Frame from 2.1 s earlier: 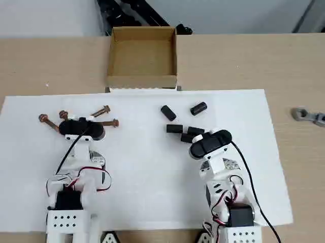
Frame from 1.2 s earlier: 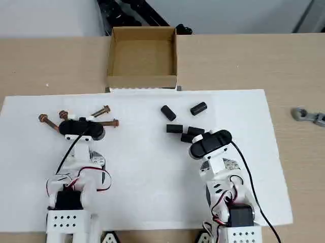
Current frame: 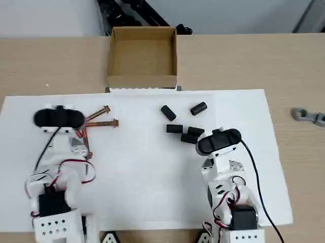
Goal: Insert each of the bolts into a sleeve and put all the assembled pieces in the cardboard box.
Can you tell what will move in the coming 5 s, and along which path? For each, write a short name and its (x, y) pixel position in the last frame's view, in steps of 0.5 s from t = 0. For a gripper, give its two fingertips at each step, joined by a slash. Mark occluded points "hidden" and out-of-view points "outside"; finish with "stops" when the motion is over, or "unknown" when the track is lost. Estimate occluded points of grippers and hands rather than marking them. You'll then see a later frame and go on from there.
copper-colored bolt: hidden hidden (52, 125) (52, 125) (52, 125) (52, 125) (53, 125) (54, 123) (45, 121) (45, 124) (45, 128)
left gripper: (73, 130)/(68, 130) (62, 119)/(57, 121) (53, 117)/(45, 122) (46, 117)/(37, 124) (46, 128)/(36, 133) (51, 112)/(40, 120) (57, 122)/(48, 127) (54, 120)/(50, 124) (46, 116)/(42, 119) stops
right gripper: (208, 141)/(213, 140) (209, 137)/(214, 136) (183, 137)/(191, 133) (174, 127)/(182, 124) (174, 127)/(182, 124) (174, 127)/(182, 124) (174, 127)/(182, 124) (172, 125)/(181, 121) (167, 112)/(178, 108) (164, 111)/(177, 106) (162, 109)/(176, 104)

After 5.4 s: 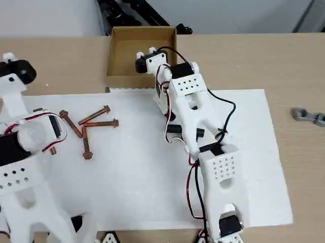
copper-colored bolt: (45, 131) (45, 131) (45, 131) (45, 131) (45, 130) (41, 119) (57, 98) (88, 75) (124, 65) (143, 67) (150, 71)
black cylindrical sleeve: (169, 113) (167, 115) (167, 116) (171, 114) hidden (173, 63) (187, 92) (179, 123) (168, 125) (165, 121) (164, 119)
left gripper: (44, 118)/(38, 120) (44, 118)/(38, 120) (44, 118)/(38, 120) (44, 118)/(38, 120) (44, 117)/(38, 119) (40, 106)/(33, 108) (59, 88)/(51, 89) (92, 68)/(83, 69) (129, 60)/(120, 60) (151, 65)/(139, 63) (159, 68)/(146, 66)
right gripper: (160, 108)/(175, 102) (159, 113)/(174, 107) (160, 117)/(174, 111) (165, 115)/(176, 111) (160, 108)/(171, 104) (164, 83)/(176, 78) (178, 98)/(193, 94) (171, 125)/(185, 120) (160, 125)/(174, 121) (156, 121)/(171, 116) (156, 120)/(170, 113)

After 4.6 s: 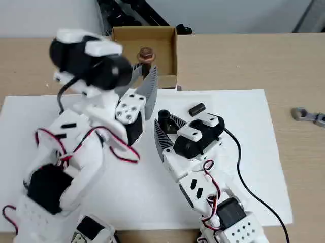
copper-colored bolt: (146, 68) (151, 71) (156, 74) (160, 77) (163, 82) (161, 83) (161, 86) (161, 89) (160, 102) (162, 100) (164, 87)
black cylindrical sleeve: (164, 120) (164, 119) (165, 117) (166, 117) (166, 117) (166, 116) (165, 117) (165, 117) (165, 118) (165, 108) (164, 89)
left gripper: (155, 66)/(142, 64) (160, 69)/(147, 67) (165, 71)/(152, 69) (168, 75)/(156, 73) (171, 80)/(159, 78) (169, 81)/(158, 78) (168, 83)/(157, 81) (168, 86)/(157, 84) (169, 96)/(156, 94) (155, 95)/(139, 91) (128, 92)/(111, 86)
right gripper: (155, 120)/(170, 115) (156, 120)/(169, 113) (157, 119)/(169, 111) (158, 119)/(170, 111) (160, 120)/(172, 112) (160, 119)/(171, 111) (159, 120)/(171, 112) (158, 120)/(170, 112) (159, 121)/(171, 112) (158, 109)/(172, 102) (156, 89)/(172, 85)

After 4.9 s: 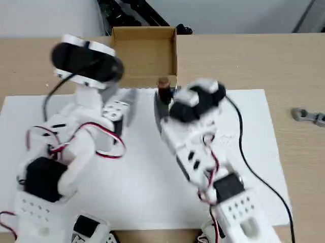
copper-colored bolt: (165, 92) (162, 68) (159, 44) (162, 59) (161, 64) stops
copper-colored bolt: hidden hidden (71, 124) (71, 124) (71, 124) (71, 124) (71, 124) (70, 124) (69, 125) (68, 124) (65, 117)
black cylindrical sleeve: (165, 95) (162, 68) (159, 42) (162, 59) hidden hidden (161, 66) stops
left gripper: (135, 89)/(118, 83) (99, 102)/(84, 99) (63, 114)/(50, 115) (66, 118)/(53, 119) (65, 117)/(52, 118) (66, 116)/(53, 120) (66, 115)/(55, 123) (68, 114)/(58, 121) (70, 120)/(61, 126) (68, 120)/(64, 123) (65, 112)/(60, 115)
right gripper: (156, 94)/(173, 90) (155, 69)/(168, 66) (153, 45)/(164, 42) (157, 61)/(168, 59) (158, 60)/(172, 57) (175, 71)/(190, 68) (192, 87)/(208, 84) (196, 113)/(210, 110) (198, 124)/(213, 120) (196, 122)/(211, 120) (186, 116)/(202, 115)

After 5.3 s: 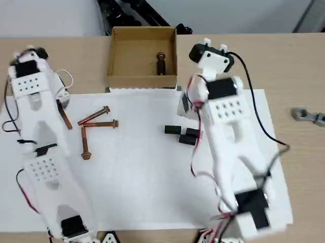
copper-colored bolt: (62, 113) (58, 116) (56, 122) (55, 129) (54, 134) (54, 134) (54, 134) (54, 134) (54, 134) (56, 138) (56, 138)
left gripper: (63, 107)/(58, 110) (59, 106)/(53, 108) (58, 111)/(51, 113) (58, 121)/(50, 122) (58, 127)/(49, 128) (58, 127)/(49, 128) (58, 127)/(49, 128) (58, 127)/(49, 128) (58, 127)/(49, 128) (60, 130)/(51, 131) (60, 130)/(51, 131)
right gripper: (179, 112)/(196, 112) (186, 104)/(202, 109) (188, 102)/(203, 110) (187, 105)/(201, 115) (186, 105)/(200, 116) (187, 102)/(201, 113) (190, 101)/(202, 113) (191, 104)/(202, 117) (192, 107)/(202, 121) (192, 90)/(205, 105) (196, 105)/(206, 120)

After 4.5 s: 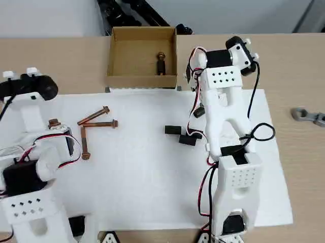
copper-colored bolt: (56, 138) (56, 138) (56, 138) (56, 136) (55, 129) (64, 113) (98, 94) (131, 74) (159, 75) (180, 82) (180, 84)
black cylindrical sleeve: (201, 111) (201, 111) (201, 111) (201, 110) (205, 96) (214, 62) (199, 89) (185, 117) (185, 127) (182, 129) (183, 126)
left gripper: (60, 130)/(51, 131) (60, 130)/(51, 131) (60, 130)/(51, 131) (60, 129)/(51, 130) (59, 119)/(50, 120) (69, 102)/(58, 103) (104, 84)/(92, 85) (140, 67)/(126, 68) (169, 68)/(154, 67) (190, 75)/(176, 76) (191, 79)/(176, 78)
right gripper: (192, 90)/(205, 105) (196, 105)/(206, 120) (196, 106)/(205, 120) (197, 106)/(204, 118) (201, 92)/(209, 100) (206, 65)/(221, 64) (191, 92)/(206, 89) (177, 119)/(192, 114) (175, 130)/(190, 122) (172, 135)/(187, 122) (174, 132)/(190, 119)

